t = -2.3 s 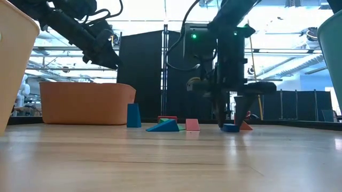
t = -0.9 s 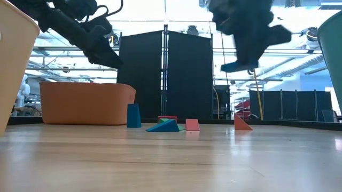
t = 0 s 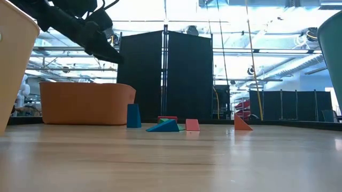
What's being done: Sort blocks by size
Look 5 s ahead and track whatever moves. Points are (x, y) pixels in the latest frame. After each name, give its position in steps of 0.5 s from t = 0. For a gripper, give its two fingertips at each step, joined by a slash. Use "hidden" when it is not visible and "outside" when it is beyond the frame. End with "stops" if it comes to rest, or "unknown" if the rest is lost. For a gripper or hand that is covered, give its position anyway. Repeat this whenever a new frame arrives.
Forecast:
orange wedge block: (242, 123) (242, 123) (242, 123) (242, 123) (242, 123) (242, 123) (242, 123) (242, 123) (239, 123) (223, 118) (184, 93)
robot's left gripper: (124, 63)/(123, 59) (133, 71)/(132, 68) (151, 73)/(153, 67) (183, 78)/(190, 69) (204, 97)/(215, 89) (224, 110)/(238, 101) (227, 114)/(241, 107) (230, 120)/(241, 113) (231, 122)/(241, 117) (231, 119)/(232, 119) (189, 82)/(189, 82)
robot's right gripper: outside outside outside (262, 16)/(271, 20) (247, 26)/(256, 25) (246, 29)/(256, 28) stops

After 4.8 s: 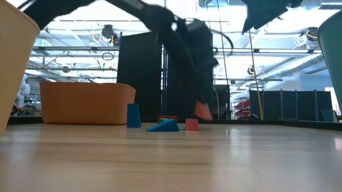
orange wedge block: (203, 111) (156, 65) (96, 36) (27, 3) hidden hidden hidden hidden hidden hidden hidden
blue wedge block: (134, 116) (134, 116) (134, 116) (134, 116) (134, 116) (134, 116) (134, 116) (134, 116) (134, 116) (134, 116) (127, 110)
robot's left gripper: (204, 104)/(205, 104) (163, 57)/(163, 57) (109, 33)/(109, 32) outside outside outside outside (91, 58)/(87, 55) (131, 87)/(126, 87) (139, 102)/(135, 104) (133, 113)/(128, 114)

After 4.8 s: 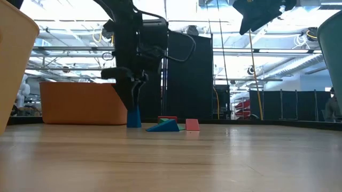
blue wedge block: (134, 116) (117, 100) (100, 85) (84, 70) hidden hidden hidden hidden hidden hidden hidden
robot's left gripper: (134, 109)/(129, 111) (132, 113)/(130, 114) (124, 104)/(124, 104) (83, 66)/(83, 65) outside outside outside outside (111, 61)/(108, 55) (158, 79)/(163, 77) (163, 115)/(169, 117)
robot's right gripper: (241, 33)/(251, 30) (241, 33)/(252, 30) (241, 33)/(252, 30) (242, 34)/(252, 30) (247, 41)/(257, 36) (247, 37)/(257, 33) stops

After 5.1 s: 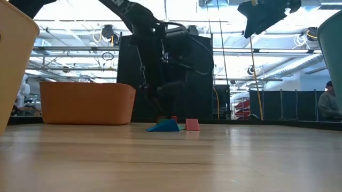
red rectangular block: (167, 121) (166, 121) (157, 107) (149, 94) (125, 75) (73, 44) hidden hidden hidden hidden hidden
robot's left gripper: (163, 116)/(168, 119) (163, 123)/(169, 126) (161, 125)/(164, 126) (155, 106)/(156, 107) (127, 80)/(127, 80) (79, 50)/(78, 49) outside outside outside outside (97, 56)/(86, 51)

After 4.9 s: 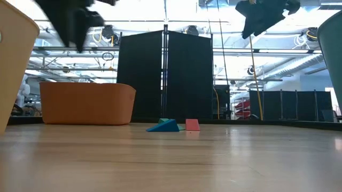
green wedge block: (170, 125) (170, 125) (170, 125) (170, 125) (170, 125) (170, 125) (164, 122) (154, 101) (144, 75) (103, 47) (55, 19)
robot's left gripper: (78, 53)/(64, 46) (157, 65)/(151, 63) (169, 105)/(163, 108) (175, 118)/(163, 126) (170, 121)/(163, 124) (169, 130)/(162, 132) (164, 124)/(161, 125) (149, 114)/(146, 114) (137, 86)/(137, 83) (110, 47)/(109, 42) (70, 30)/(63, 21)

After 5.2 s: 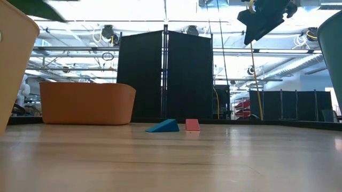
blue wedge block: (165, 126) (165, 126) (165, 126) (165, 126) (165, 126) (165, 126) (165, 126) (165, 126) (165, 126) (161, 126) (150, 115)
robot's left gripper: (31, 12)/outside outside outside (9, 43)/outside (80, 31)/(56, 13) (142, 33)/(139, 21) (156, 81)/(162, 82) (161, 112)/(167, 117) (168, 121)/(176, 123) (160, 133)/(167, 136) (154, 129)/(158, 130)

